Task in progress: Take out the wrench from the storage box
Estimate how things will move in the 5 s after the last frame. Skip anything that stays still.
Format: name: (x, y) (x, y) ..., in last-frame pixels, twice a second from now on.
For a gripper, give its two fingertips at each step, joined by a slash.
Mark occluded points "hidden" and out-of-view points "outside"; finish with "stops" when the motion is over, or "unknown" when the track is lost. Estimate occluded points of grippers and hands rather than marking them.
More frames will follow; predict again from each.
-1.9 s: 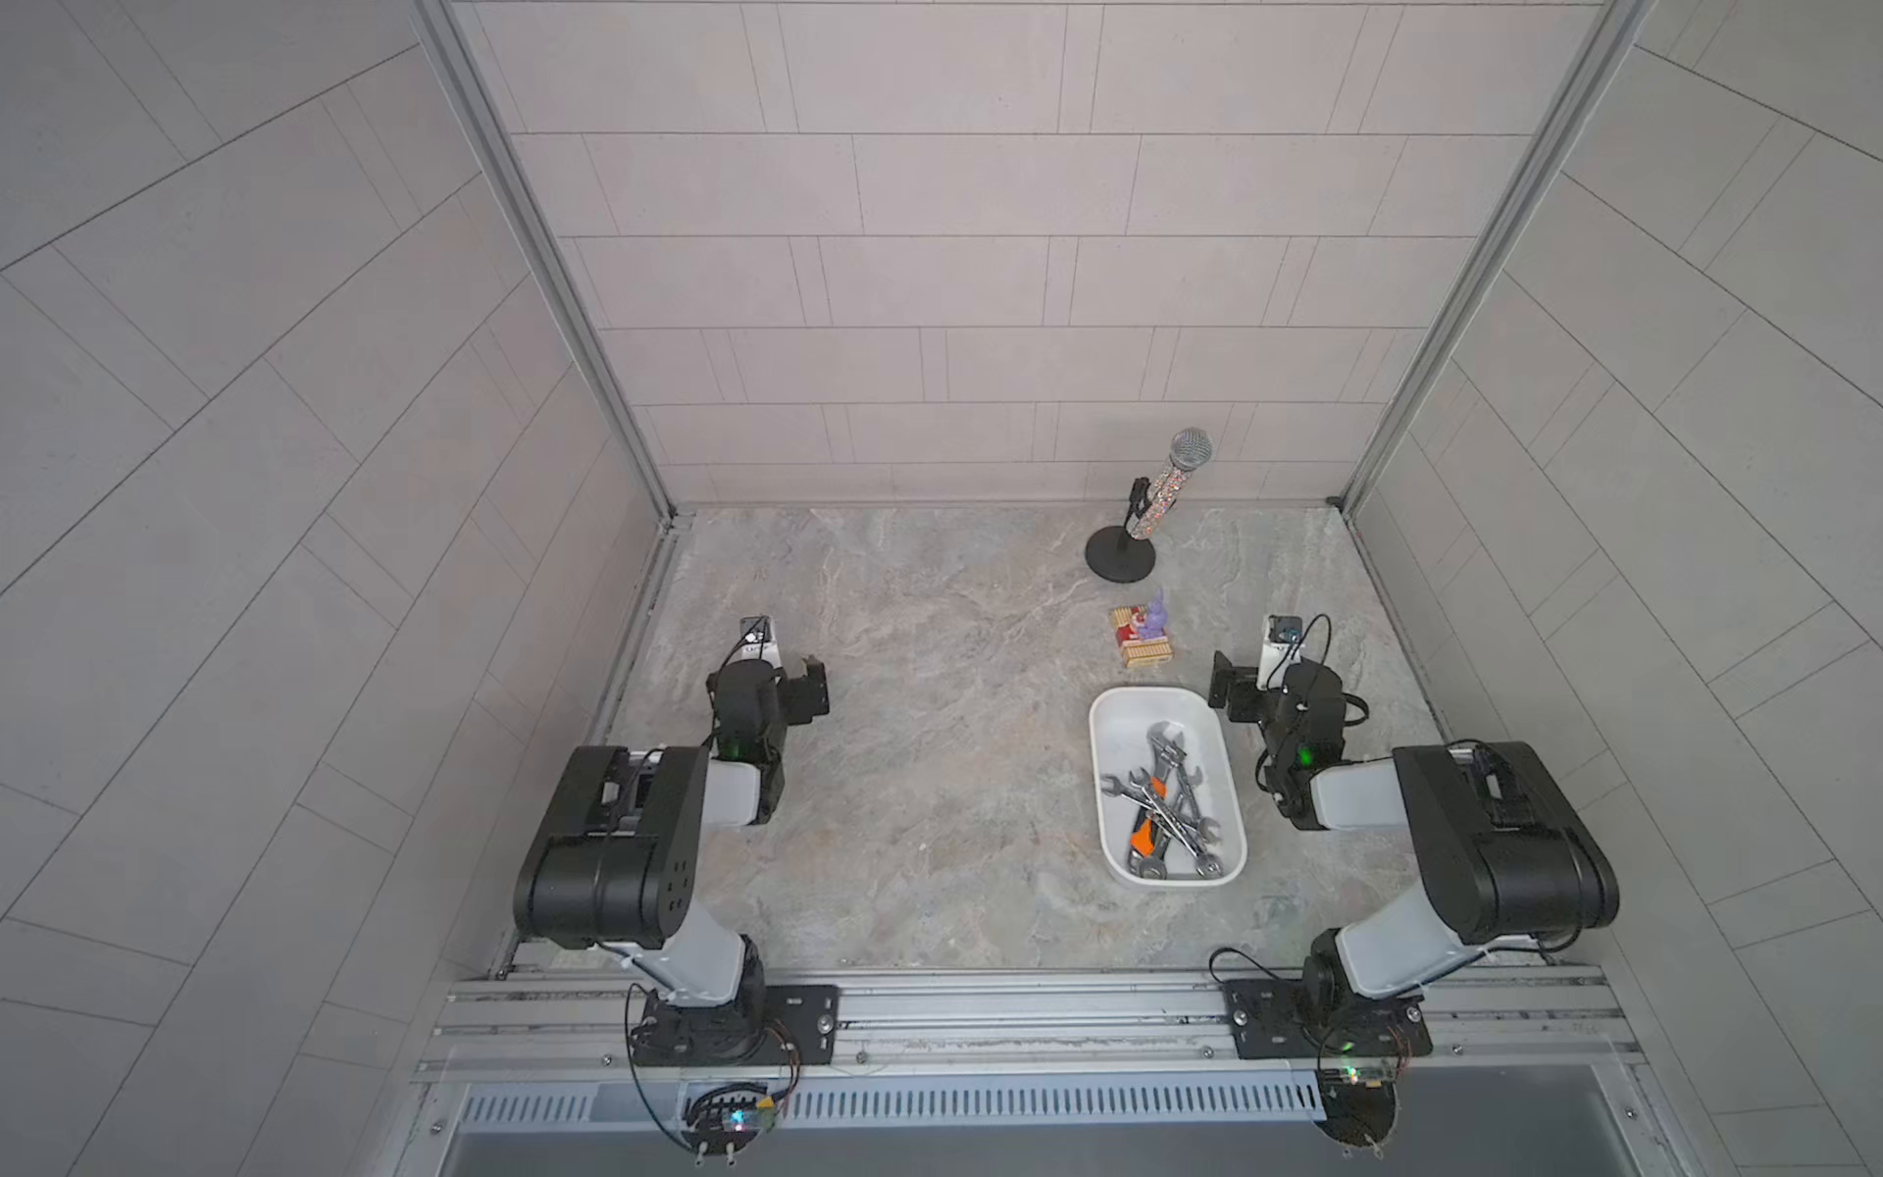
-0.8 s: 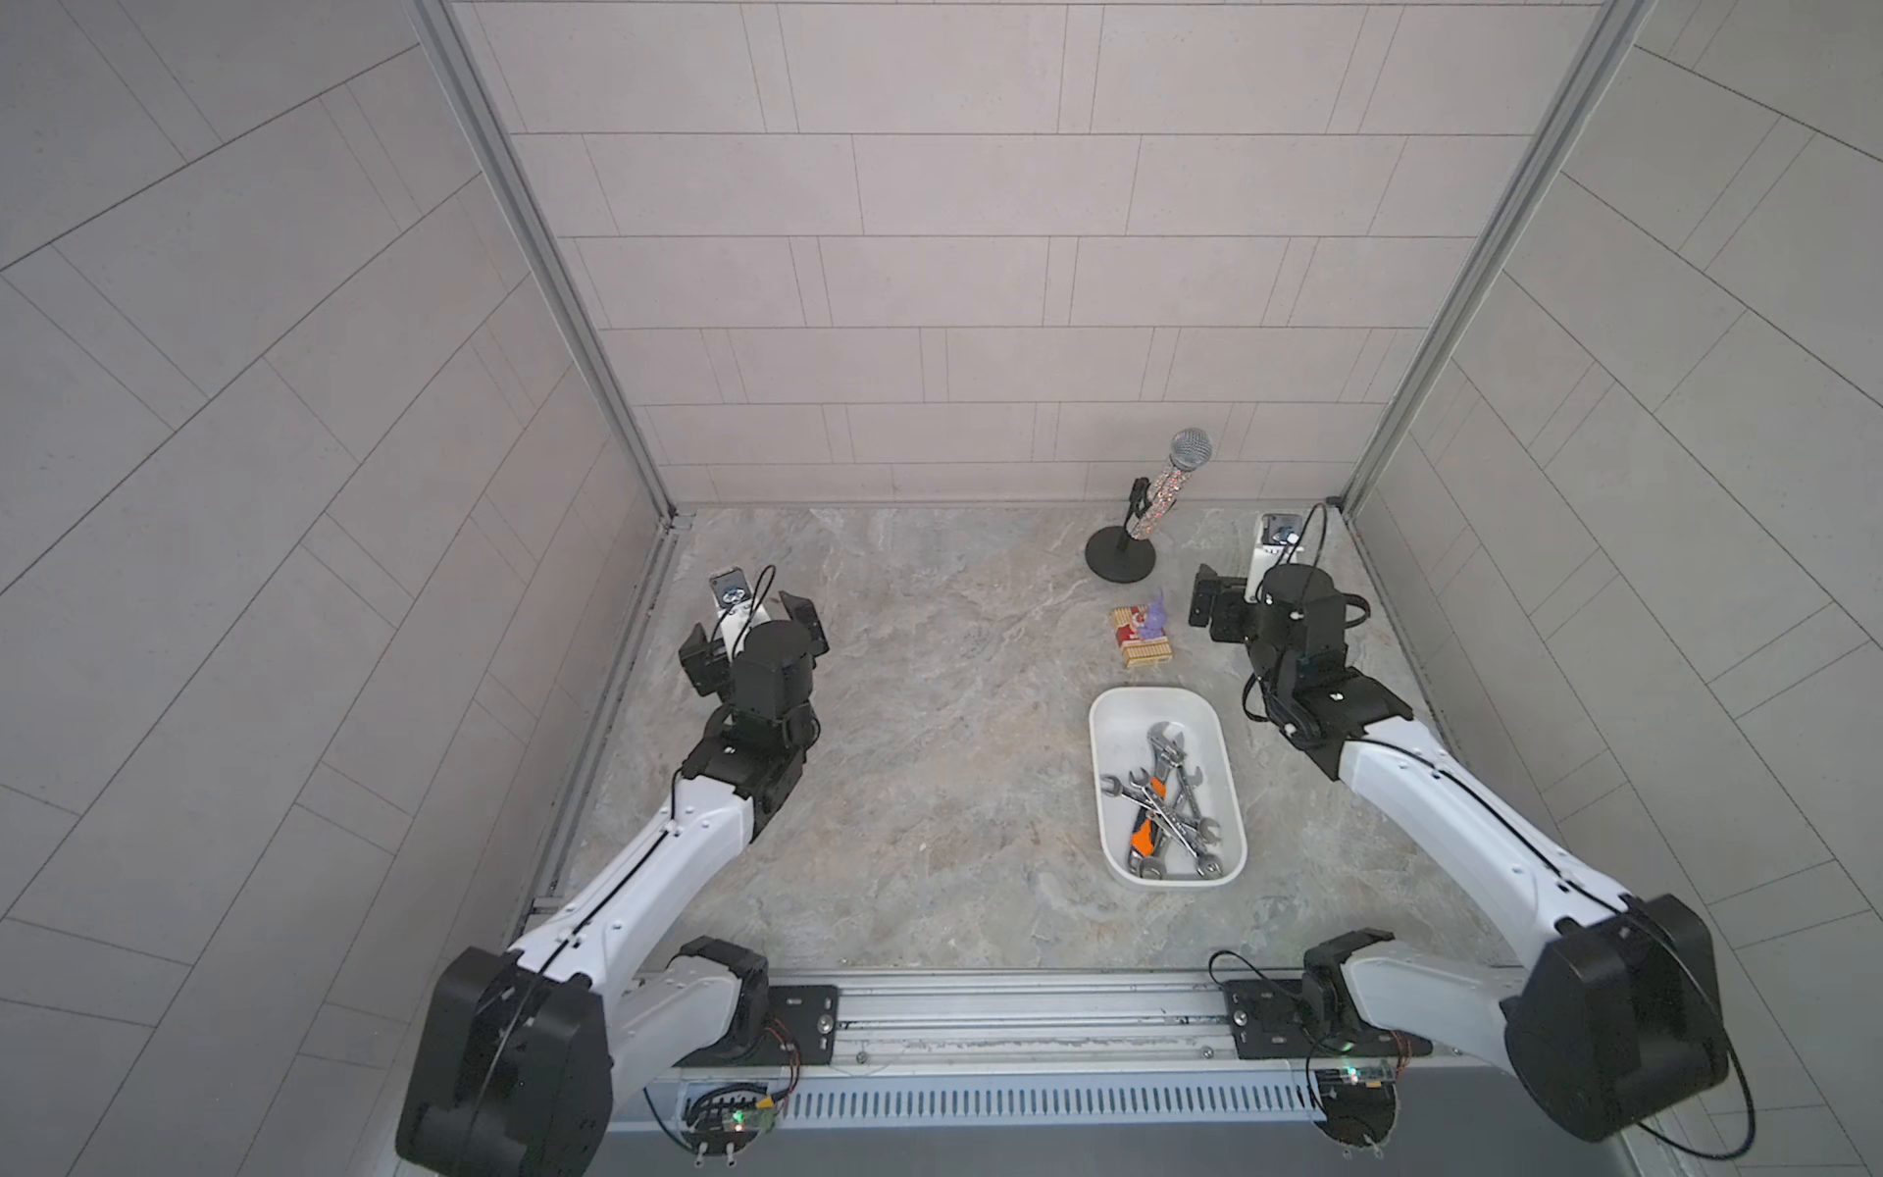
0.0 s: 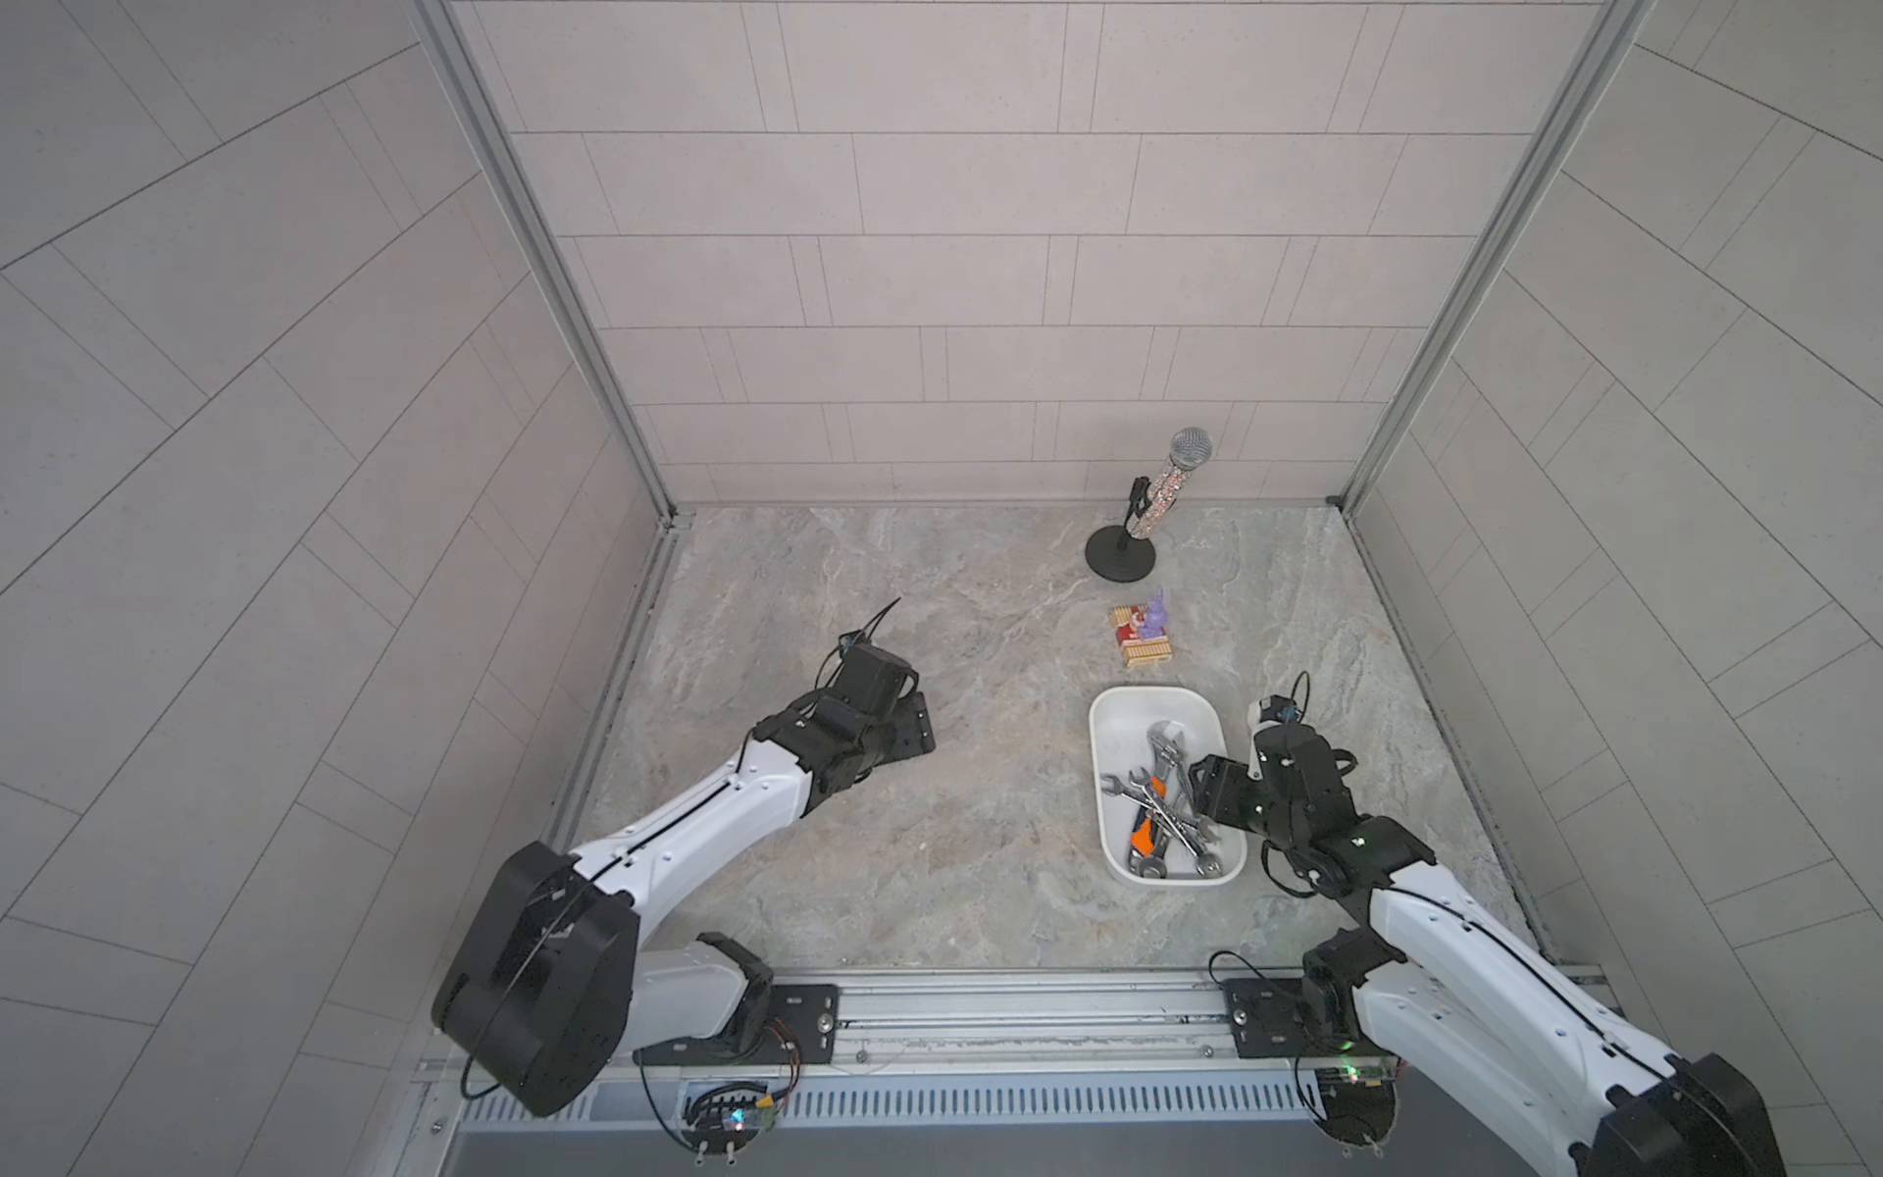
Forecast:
white storage box: (1168, 783) (1150, 786) (1059, 792) (989, 800) (989, 803) (971, 800) (953, 782) (934, 747) (924, 727) stops
large silver wrench: (1162, 824) (1144, 824) (1059, 830) (992, 839) (992, 839) (980, 833) (962, 817) (941, 779) (930, 756) stops
medium silver wrench: (1174, 803) (1156, 806) (1068, 812) (1000, 821) (1000, 821) (983, 815) (964, 799) (942, 761) (930, 739) stops
small silver wrench: (1180, 827) (1162, 830) (1077, 836) (1009, 844) (1009, 844) (989, 844) (970, 829) (950, 792) (938, 771) stops
left gripper: (933, 744)/(915, 724) (962, 762)/(959, 727) (936, 777)/(927, 736) (921, 797)/(912, 765) (945, 815)/(936, 789) (936, 792)/(927, 774) (912, 773)/(903, 758) (893, 733)/(884, 718) (881, 703)/(872, 688) (878, 705)/(869, 688) (865, 721)/(856, 699)
right gripper: (1192, 771)/(1197, 806) (1168, 792)/(1180, 821) (1080, 794)/(1095, 827) (1018, 803)/(1036, 833) (1021, 833)/(1039, 856) (1000, 842)/(1018, 862) (985, 826)/(1002, 847) (964, 784)/(982, 804) (966, 735)/(985, 758) (945, 730)/(965, 756) (923, 744)/(945, 767)

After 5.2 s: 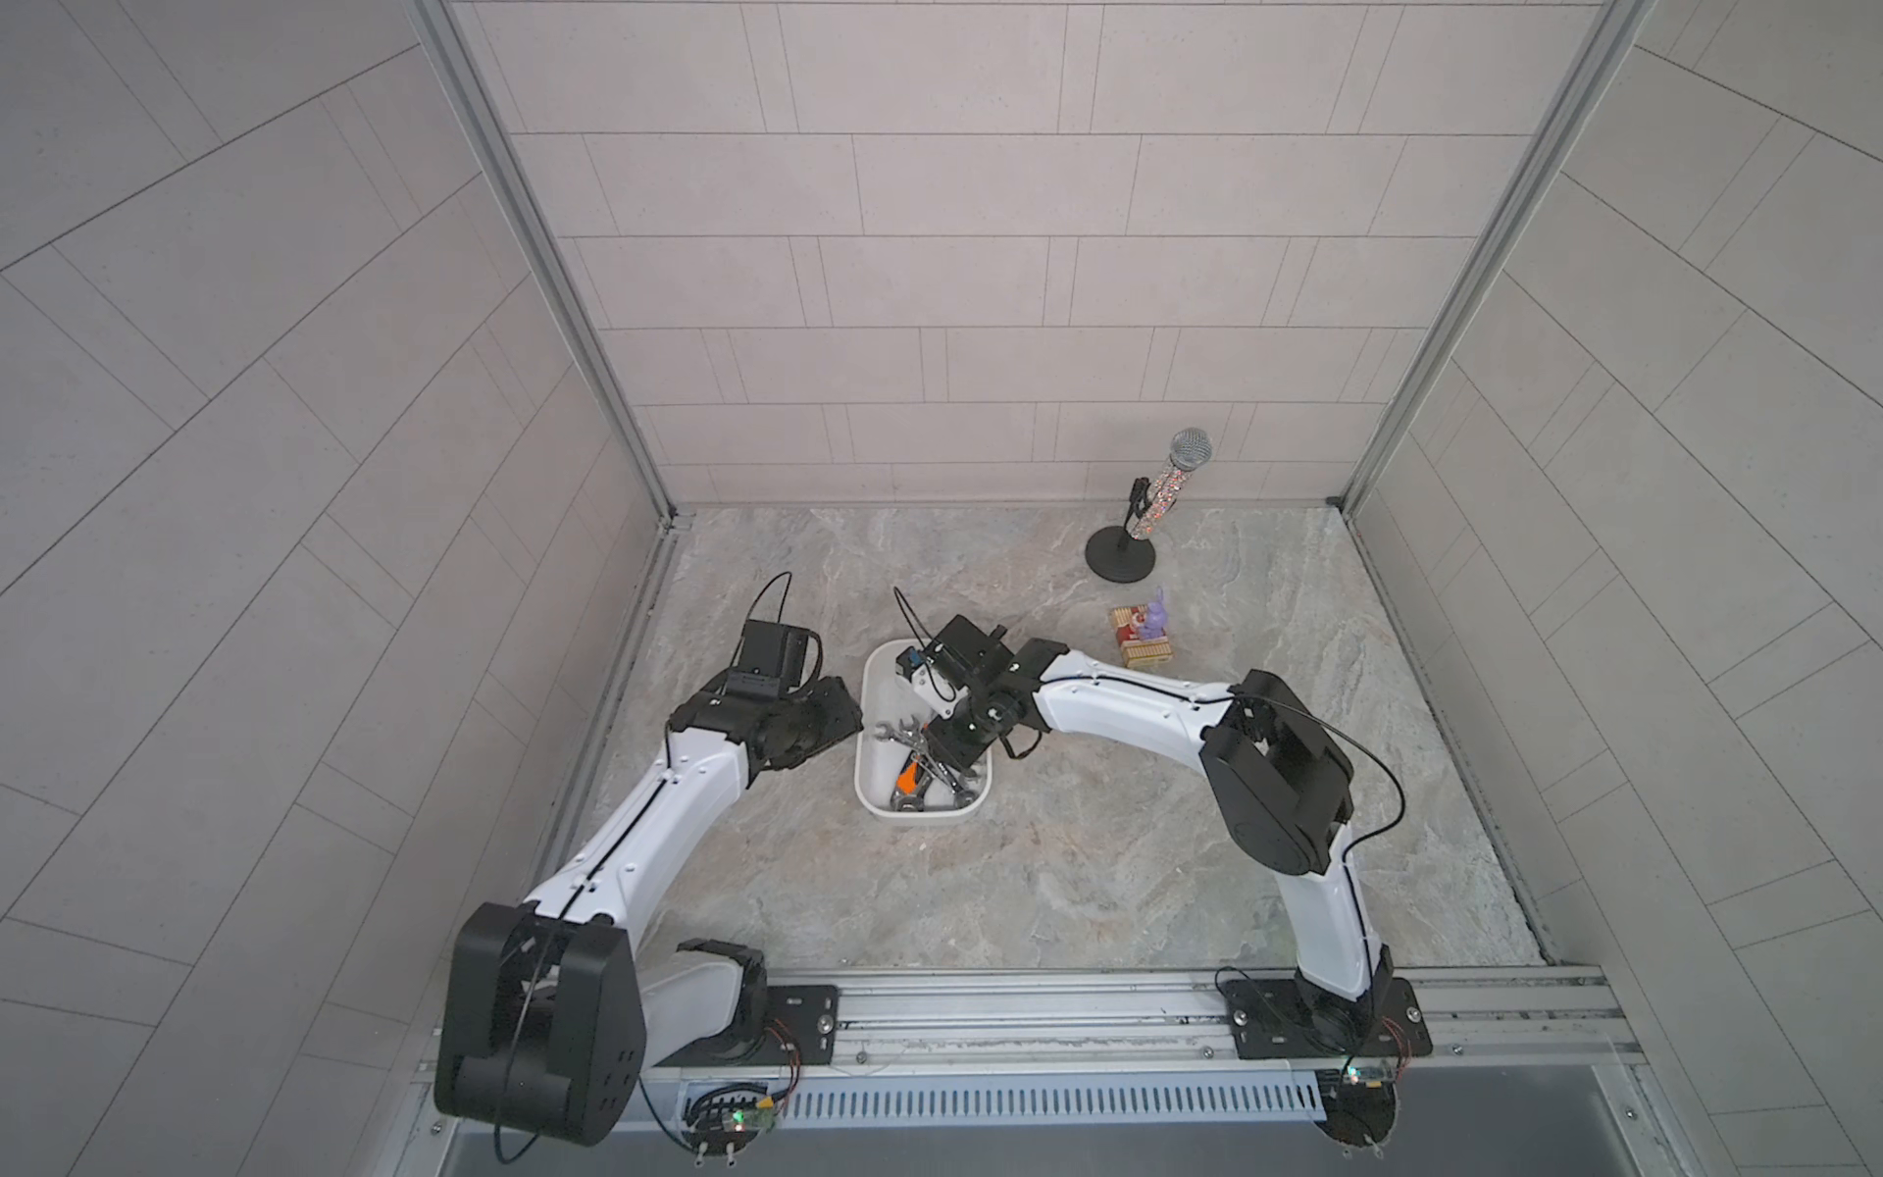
large silver wrench: (930, 756) (930, 756) (930, 756) (932, 753) (935, 748) (941, 731) (965, 708) (1025, 731) (1060, 807) (1054, 816) (1049, 820)
right gripper: (921, 747)/(945, 768) (918, 739)/(941, 759) (921, 747)/(941, 765) (926, 749)/(938, 758) (930, 742)/(941, 751) (932, 725)/(944, 735) (953, 701)/(964, 715) (1018, 721)/(1026, 738) (1051, 795)/(1057, 809) (1048, 812)/(1055, 824) (1050, 838)/(1058, 849)

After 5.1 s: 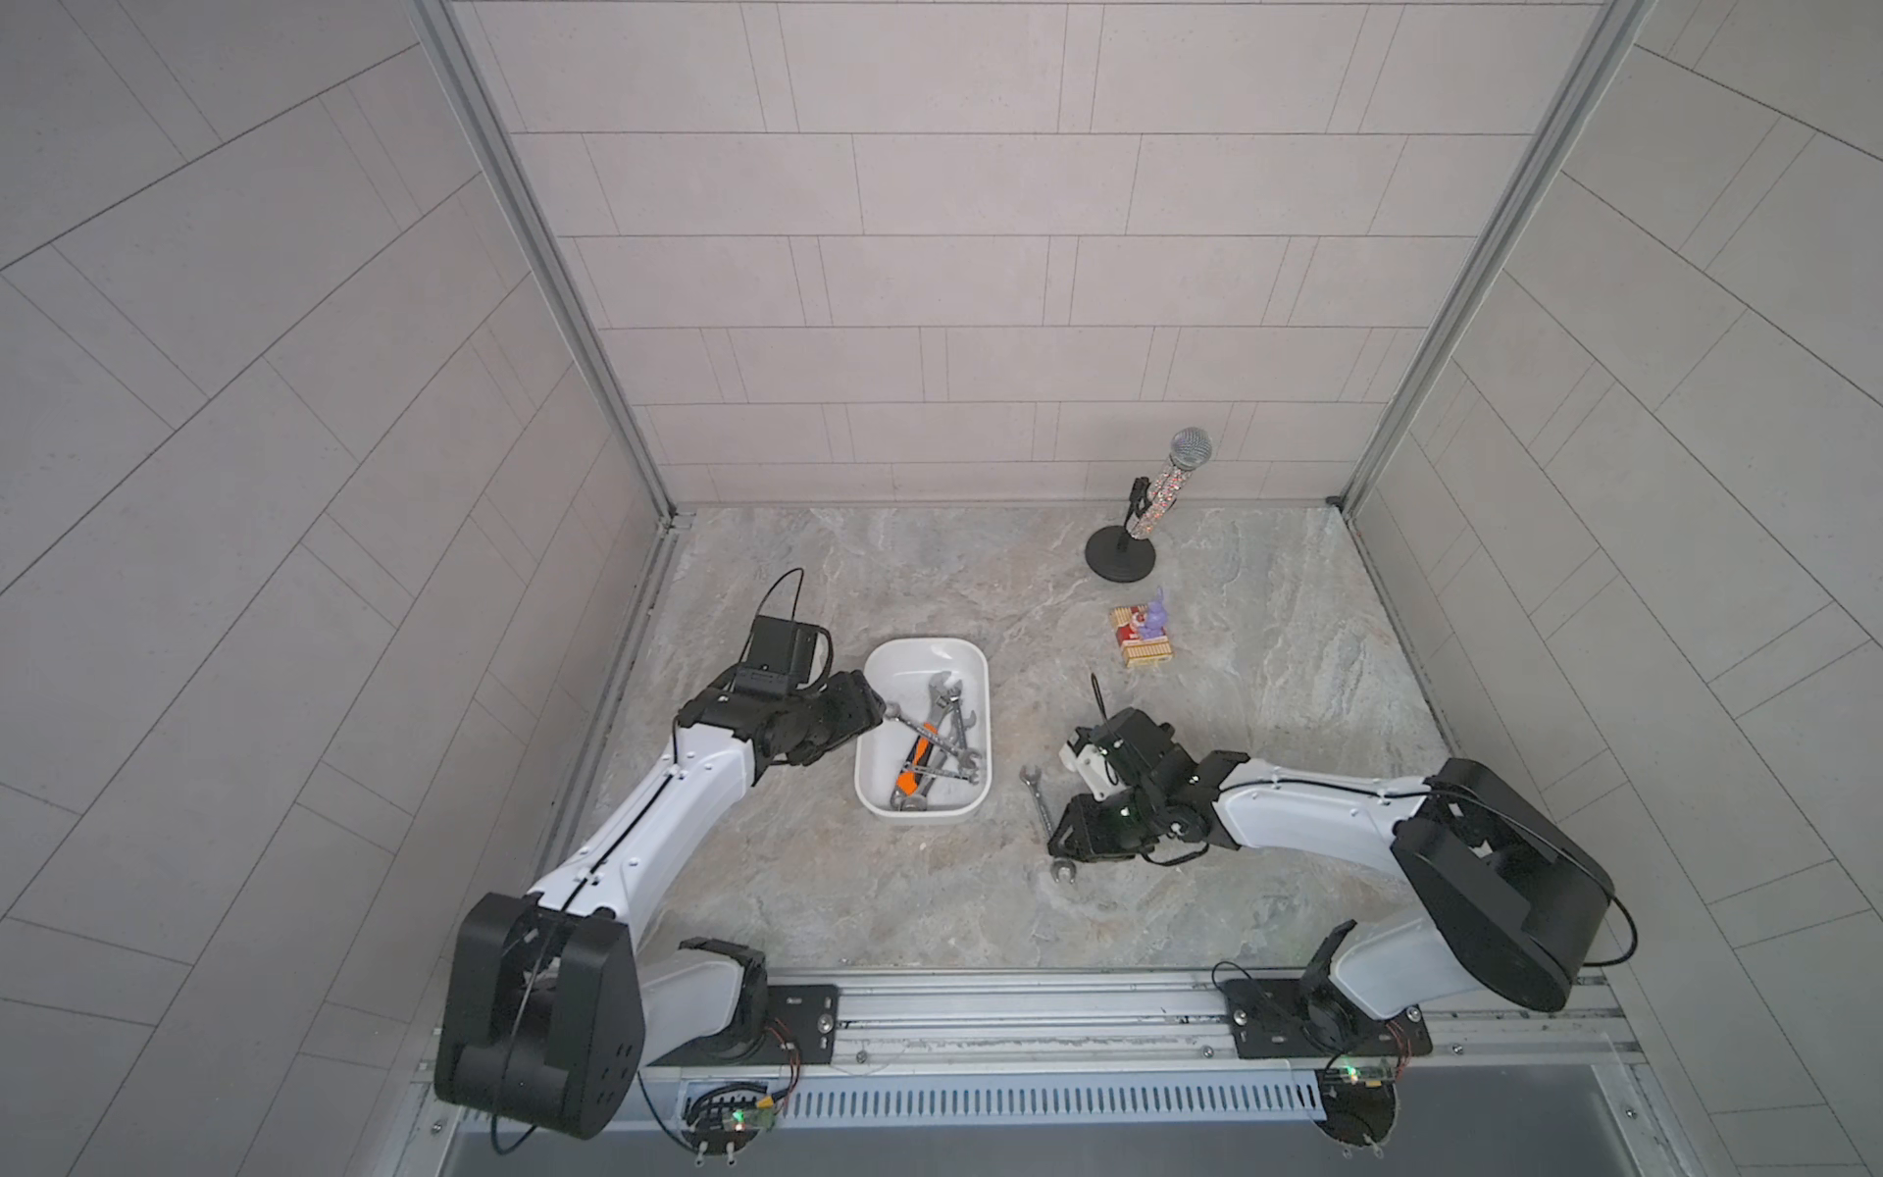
left gripper: (883, 718)/(874, 697) (883, 718)/(874, 697) (883, 718)/(874, 697) (883, 718)/(874, 697) (866, 721)/(855, 700) (835, 729)/(822, 710) stops
right gripper: (1050, 844)/(1059, 856) (1041, 859)/(1050, 868) (1037, 853)/(1046, 865) (1031, 839)/(1042, 853) (1005, 778)/(1023, 798) (940, 714)/(966, 737) (899, 716)/(927, 738) (897, 723)/(923, 743) (898, 727)/(920, 743) (903, 726)/(915, 735) (904, 717)/(916, 726)

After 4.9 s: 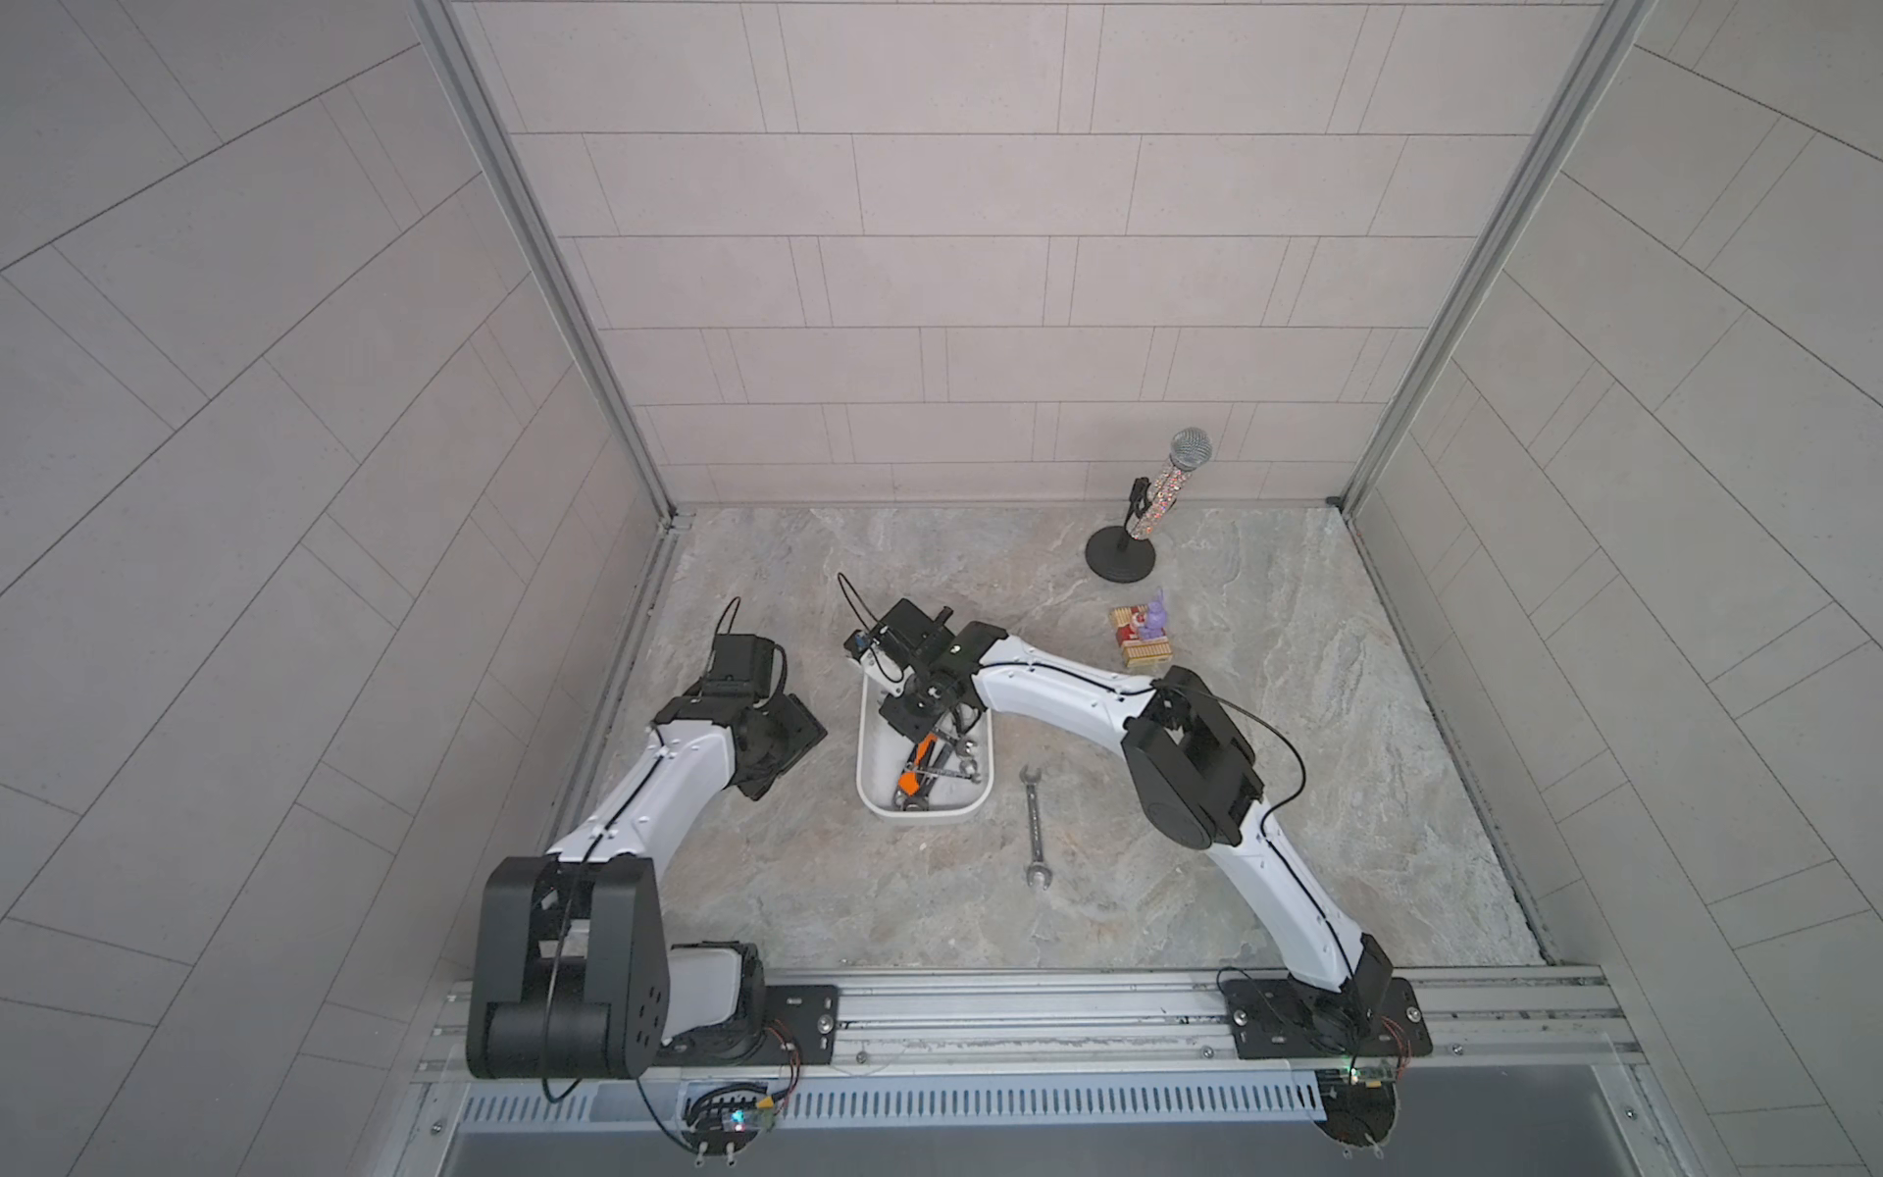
medium silver wrench: (930, 730) (930, 715) (950, 686) (1053, 736) (1086, 815) (1084, 816) (1075, 818) (1067, 820) stops
left gripper: (824, 733)/(812, 715) (827, 730)/(815, 712) (832, 726)/(820, 704) (850, 721)/(835, 691) (867, 724)/(850, 688) stops
right gripper: (903, 721)/(915, 730) (906, 706)/(918, 715) (931, 675)/(943, 684) (1044, 730)/(1052, 744) (1077, 809)/(1083, 821) (1075, 806)/(1080, 818) (1063, 803)/(1069, 815) (1057, 798)/(1065, 813) (1052, 791)/(1065, 815) (1046, 787)/(1062, 814) (1039, 783)/(1059, 812)

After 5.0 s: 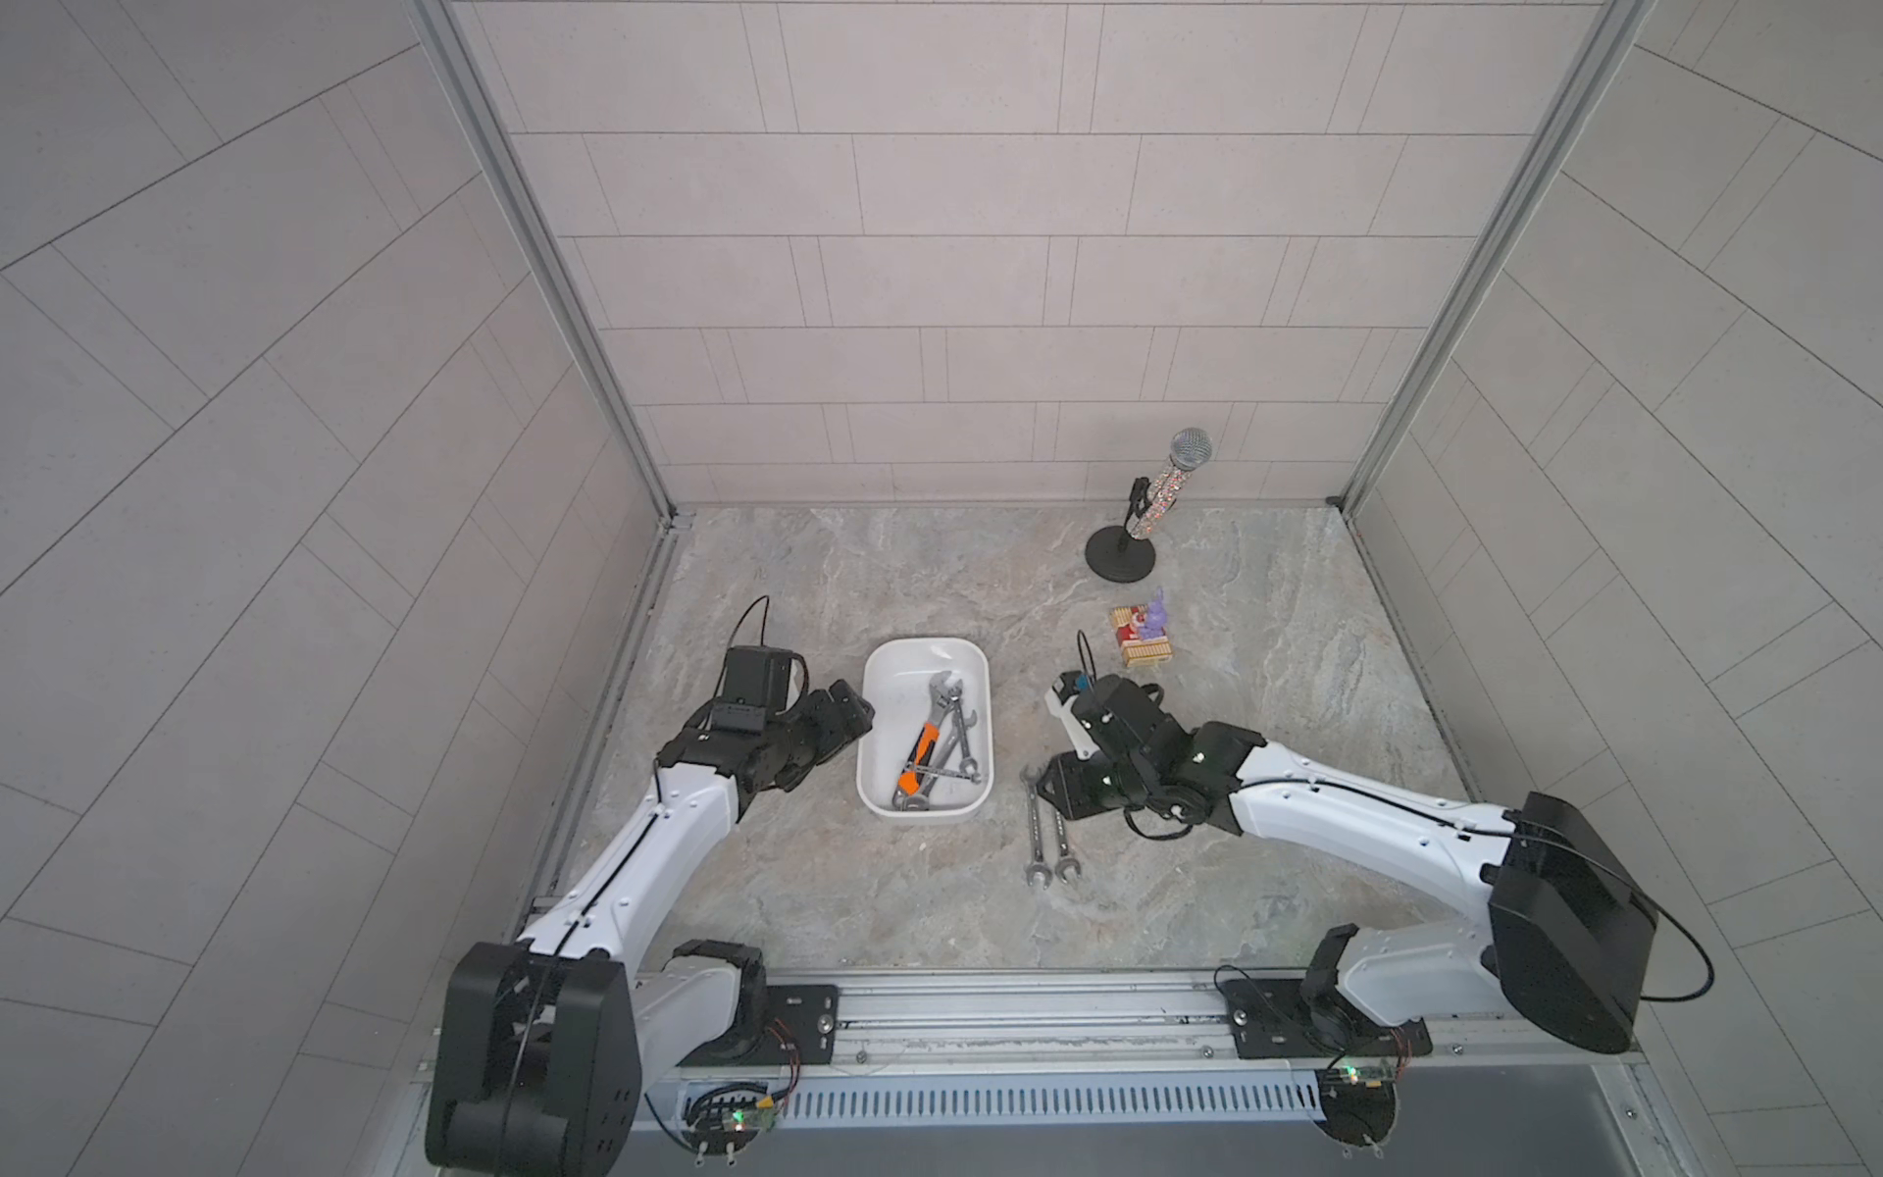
small silver wrench: (938, 771) (938, 771) (938, 771) (939, 771) (944, 771) (954, 761) (965, 733) stops
right gripper: (1039, 783)/(1059, 812) (964, 724)/(985, 750) (925, 723)/(948, 740) stops

